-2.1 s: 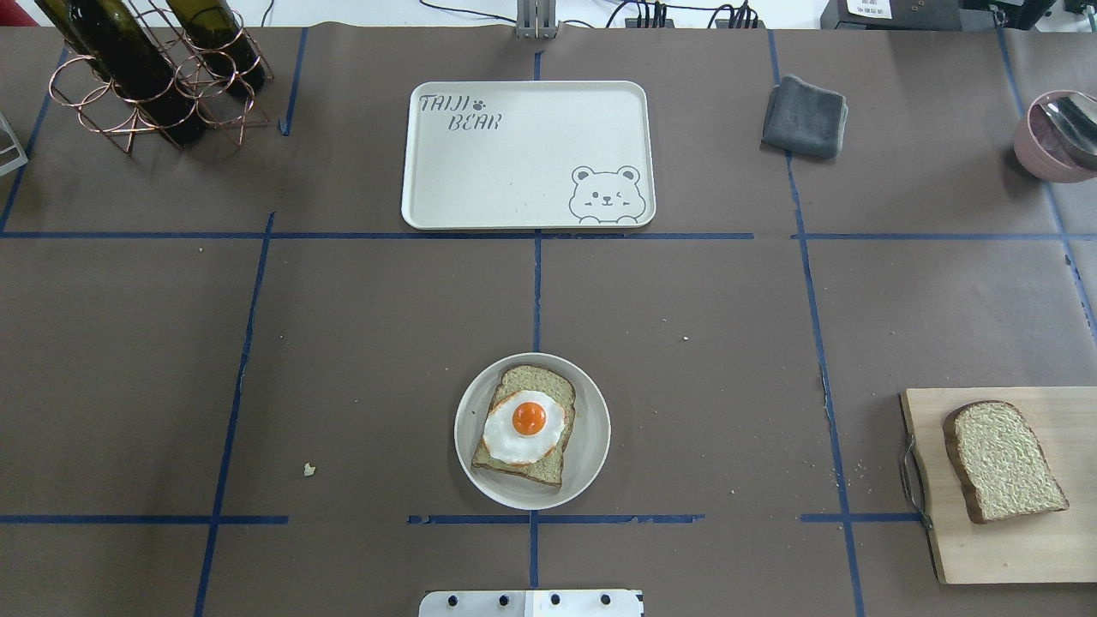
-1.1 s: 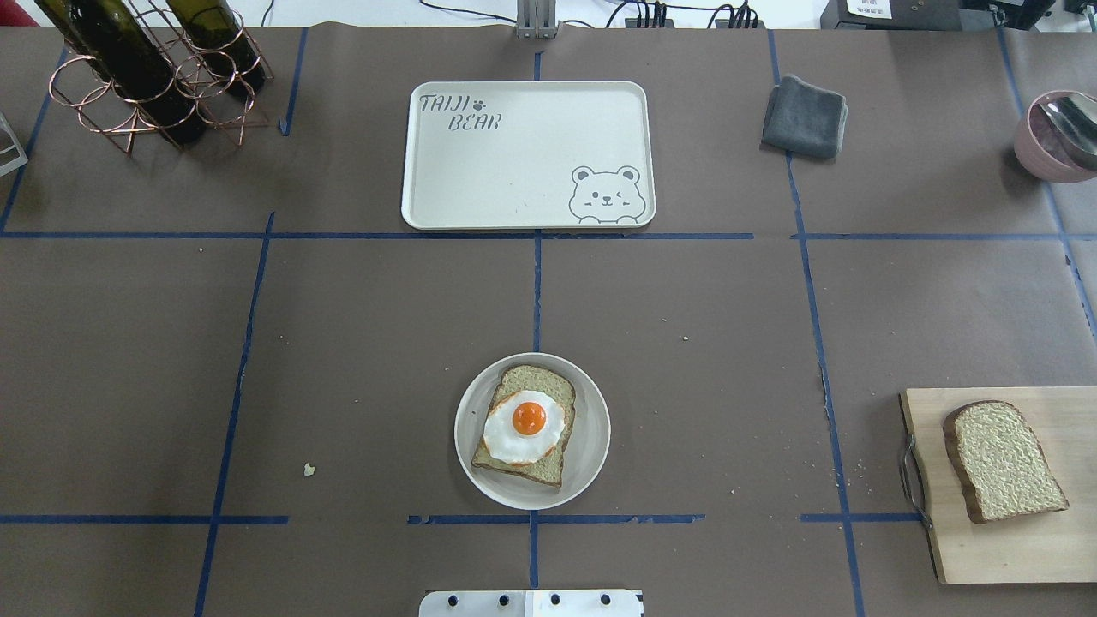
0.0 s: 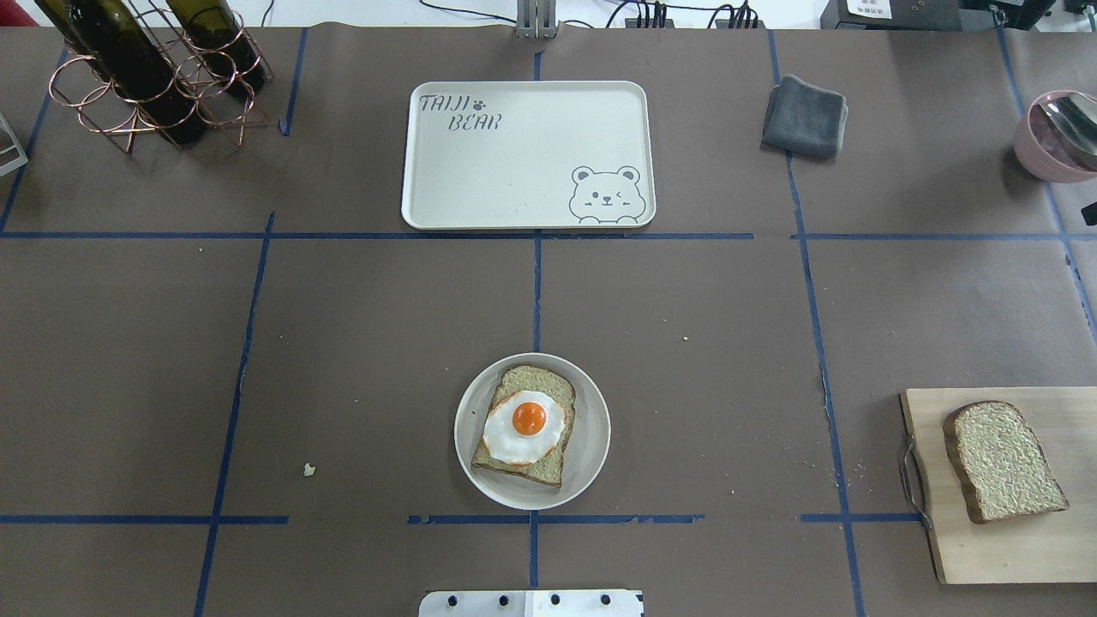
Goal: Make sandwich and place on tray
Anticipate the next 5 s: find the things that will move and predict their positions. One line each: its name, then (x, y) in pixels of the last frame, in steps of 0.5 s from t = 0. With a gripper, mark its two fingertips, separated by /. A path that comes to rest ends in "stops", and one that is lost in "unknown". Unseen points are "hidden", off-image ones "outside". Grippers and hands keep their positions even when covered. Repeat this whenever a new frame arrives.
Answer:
plain bread slice: (1003, 463) (1003, 463) (1003, 463) (1003, 463) (1003, 463) (1002, 462) (997, 460) (992, 457) (950, 429) (836, 351) (712, 368)
robot's left gripper: outside outside outside/(63, 175) (45, 199)/(109, 190) stops
robot's right gripper: (1086, 220)/outside (1056, 287)/outside (1073, 370)/outside (1029, 421)/(1088, 421) (1011, 446)/(1067, 443) (1020, 455)/(1048, 453) (1030, 456)/(1035, 456) (1027, 463)/(1031, 463) (1003, 428)/(1005, 428) (882, 349)/(884, 350) (724, 350)/(727, 351)

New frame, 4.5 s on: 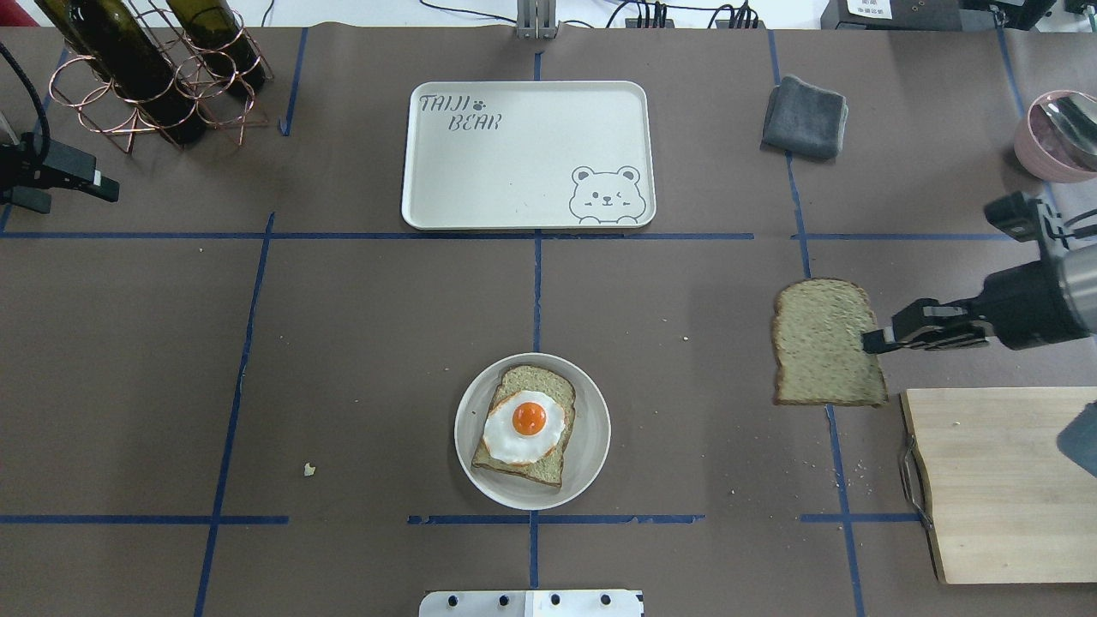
plain bread slice: (826, 344) (702, 370) (579, 396) (538, 412) (530, 423) (537, 422) stops
robot's left gripper: (50, 204)/(114, 194) (50, 205)/(114, 194) (50, 205)/(114, 194) (50, 205)/(114, 194) (52, 206)/(116, 195) (98, 213)/(161, 200) (248, 254)/(311, 237) (376, 346)/(437, 333) (413, 397)/(462, 389) (432, 425)/(475, 419) (443, 429)/(471, 426)
robot's right gripper: (869, 345)/(871, 346) (712, 353)/(715, 354) (600, 393)/(604, 393) (569, 413)/(573, 413) (564, 419)/(577, 421) (566, 366)/(627, 379) (646, 296)/(715, 307) (747, 264)/(817, 262) (828, 252)/(897, 250) (848, 254)/(917, 252) (848, 254)/(917, 252)

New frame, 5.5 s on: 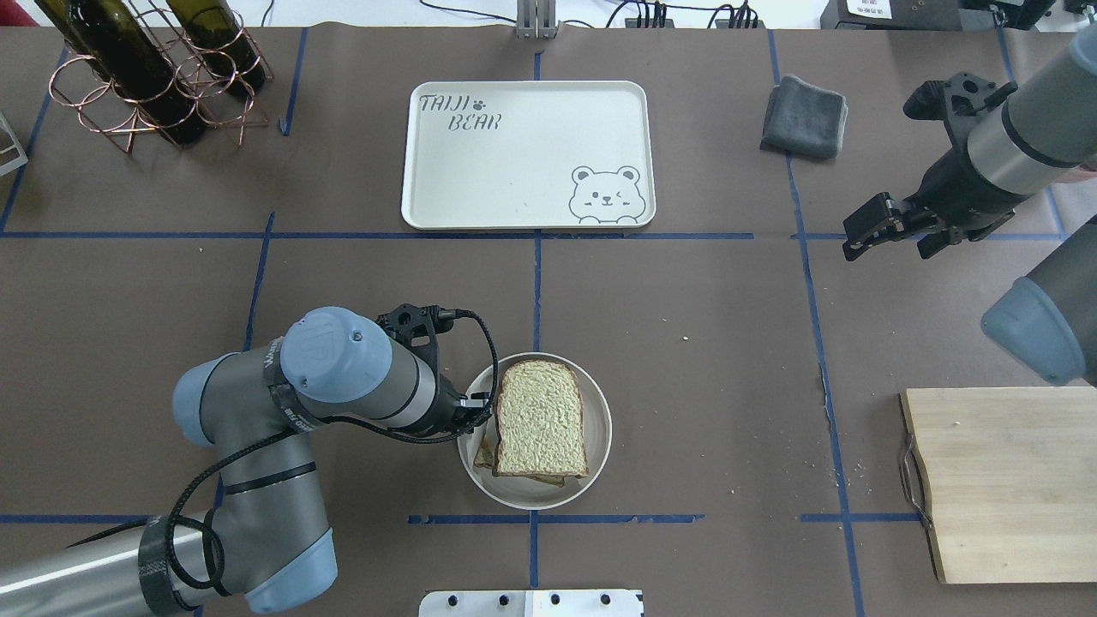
plain bread slice: (540, 420) (551, 412) (565, 380) (561, 326) (543, 243) (530, 153) (533, 119) (536, 136) stops
round white plate: (535, 432) (542, 424) (552, 395) (550, 346) (536, 265) (529, 176) (534, 140) (536, 157) stops
bread slice with egg topping: (528, 427) (534, 420) (543, 392) (541, 344) (531, 266) (526, 179) (529, 145) (532, 161) stops
fried egg: hidden (540, 411) (543, 390) (540, 342) (529, 263) (523, 175) (528, 141) (530, 157) stops
robot's left gripper: (457, 428)/(473, 426) (467, 423)/(471, 423) (476, 407)/(480, 407) (475, 362)/(478, 360) (472, 275)/(475, 273) (483, 194)/(484, 191) (495, 194)/(497, 192) (496, 206)/(497, 204) (479, 203)/(490, 186) (413, 235)/(453, 189) (308, 231)/(372, 208)
robot's right gripper: (848, 254)/(916, 252) (849, 253)/(917, 250) (854, 247)/(923, 246) (880, 243)/(949, 240) (914, 244)/(983, 238) (915, 242)/(984, 235) (914, 240)/(983, 234) (914, 240)/(983, 234) (915, 241)/(983, 234) (928, 240)/(997, 235) (997, 237)/(1067, 228)

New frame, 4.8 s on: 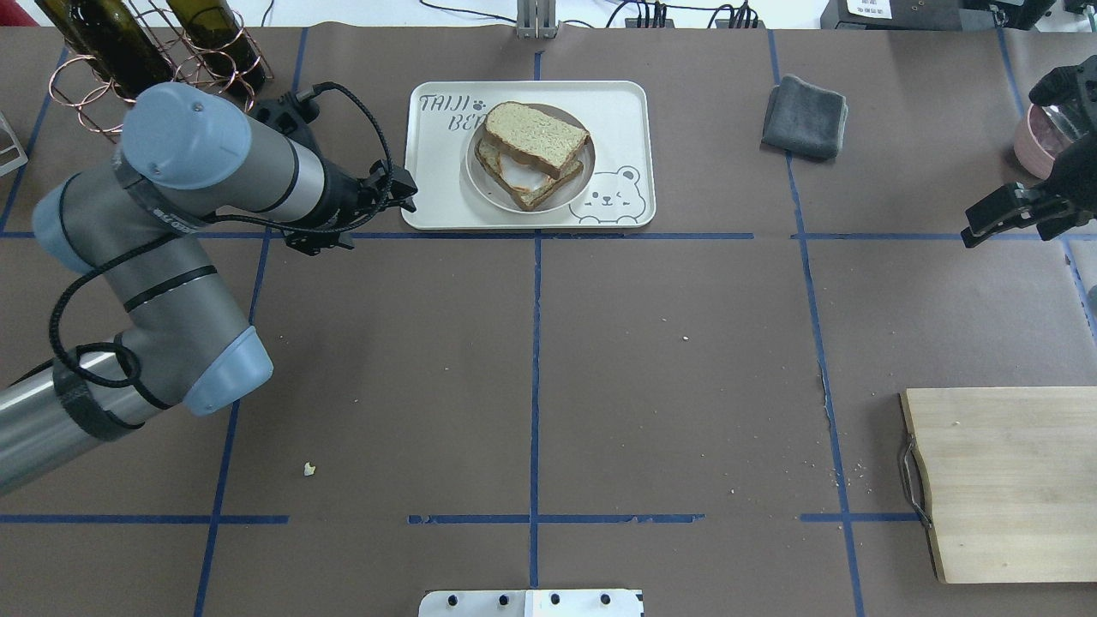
robot's left gripper: (351, 240)/(408, 207) (215, 200)/(287, 192) (12, 156)/(91, 167) outside outside outside outside stops
robot's right gripper: (968, 240)/(1039, 233) (1061, 224)/outside outside outside outside outside outside outside stops

